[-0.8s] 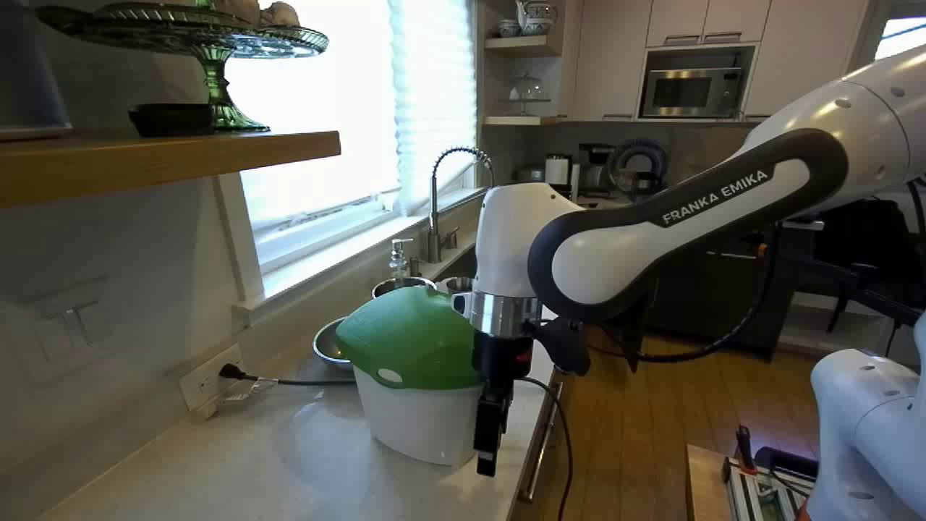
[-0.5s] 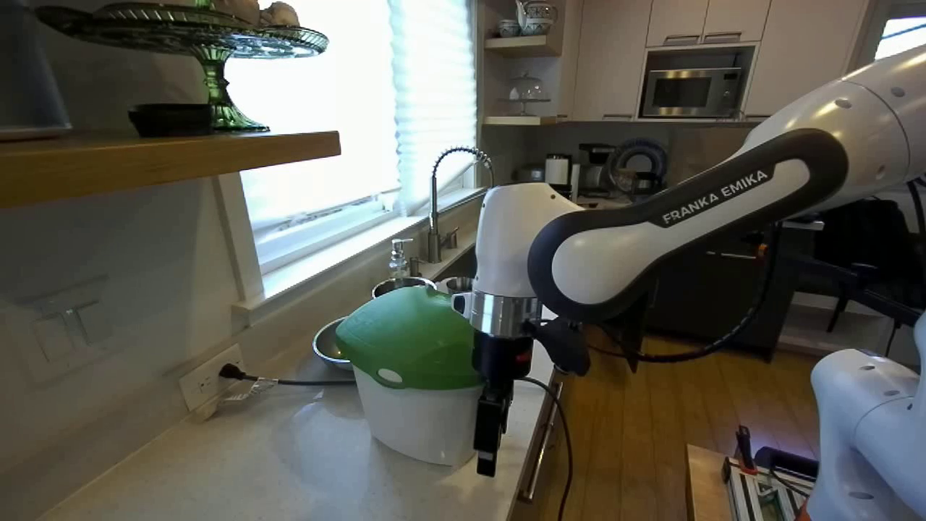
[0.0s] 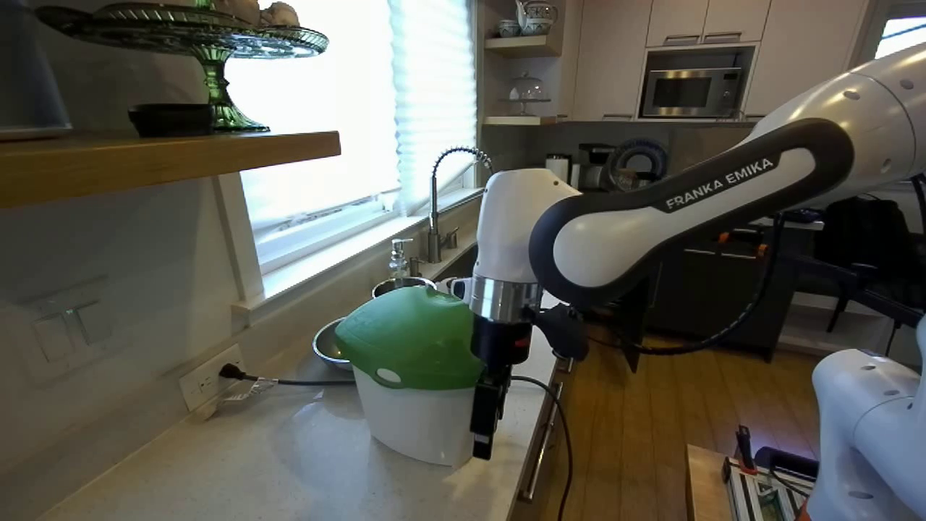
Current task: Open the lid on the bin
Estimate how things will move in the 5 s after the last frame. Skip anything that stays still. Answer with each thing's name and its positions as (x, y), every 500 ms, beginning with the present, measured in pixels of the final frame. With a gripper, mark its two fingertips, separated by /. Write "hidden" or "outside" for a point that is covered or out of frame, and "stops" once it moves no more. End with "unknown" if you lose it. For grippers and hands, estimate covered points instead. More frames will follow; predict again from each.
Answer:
green bin lid: (417, 339) (417, 339) (417, 339) (417, 339) (417, 339) (417, 339) (417, 339) (415, 337) (413, 327) (412, 312) (419, 283)
gripper: (495, 417)/(484, 455) (504, 398)/(488, 435) (498, 368)/(489, 419) (479, 341)/(482, 402) (464, 338)/(469, 398) (456, 334)/(463, 393) (452, 332)/(460, 392) (452, 328)/(459, 387) (451, 315)/(457, 374) (451, 287)/(451, 344) (460, 248)/(451, 298)

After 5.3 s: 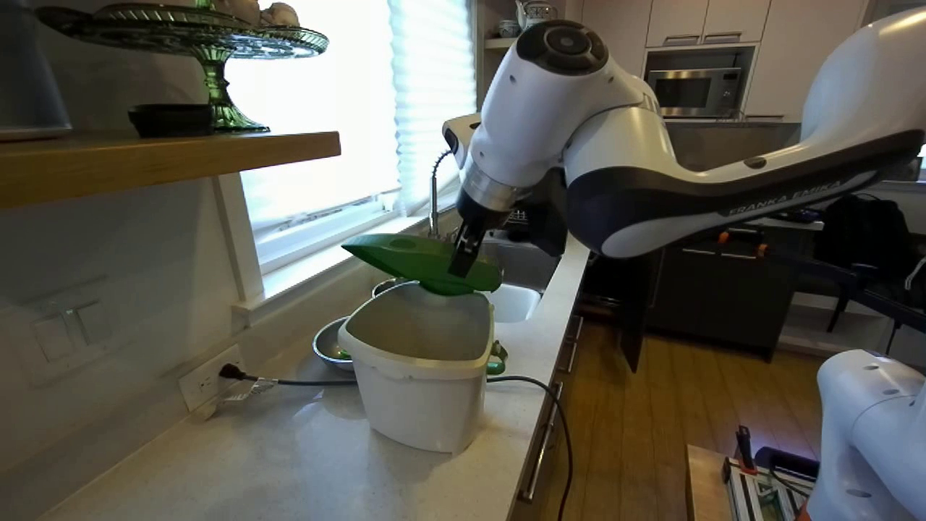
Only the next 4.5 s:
green bin lid: (425, 263) (433, 251) (438, 243) stops
gripper: (468, 224)/(454, 269) (481, 202)/(463, 241) (493, 189)/(472, 224) (498, 191)/(475, 221) (503, 195)/(478, 219) (494, 204)/(468, 228) (491, 204)/(467, 231) (511, 179)/(487, 205) (532, 167)/(510, 184) (564, 177)/(545, 194)

